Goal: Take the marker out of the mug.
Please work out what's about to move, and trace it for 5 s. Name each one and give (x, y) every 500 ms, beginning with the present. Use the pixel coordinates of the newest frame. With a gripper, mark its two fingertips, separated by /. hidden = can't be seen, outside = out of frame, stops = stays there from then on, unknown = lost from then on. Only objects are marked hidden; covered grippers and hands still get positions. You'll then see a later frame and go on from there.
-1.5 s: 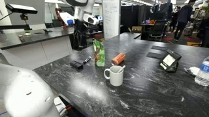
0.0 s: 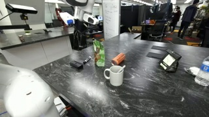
gripper: (80, 50)/(76, 44) (80, 50)/(75, 45) (96, 50)/(92, 44) (112, 52)/(108, 47) (118, 53)/(116, 49) (121, 61)/(119, 56) (121, 65)/(120, 60) (122, 70)/(121, 64) (122, 71)/(122, 67) (122, 69)/(122, 69) (122, 66)/(122, 66)

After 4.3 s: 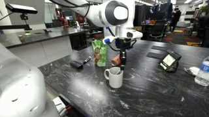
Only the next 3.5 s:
white marker with black cap: (118, 73) (118, 72) (114, 60) (109, 50) (106, 56) (103, 65) (103, 70) (103, 75)
white ceramic mug: (115, 77) (115, 77) (112, 75) (110, 73) stops
gripper: (122, 70)/(122, 68) (122, 69)/(122, 68) (119, 55)/(119, 54) (113, 42)/(112, 42) (110, 49)/(110, 49) (109, 59)/(109, 59) (107, 63)/(106, 62) (110, 62)/(105, 58)

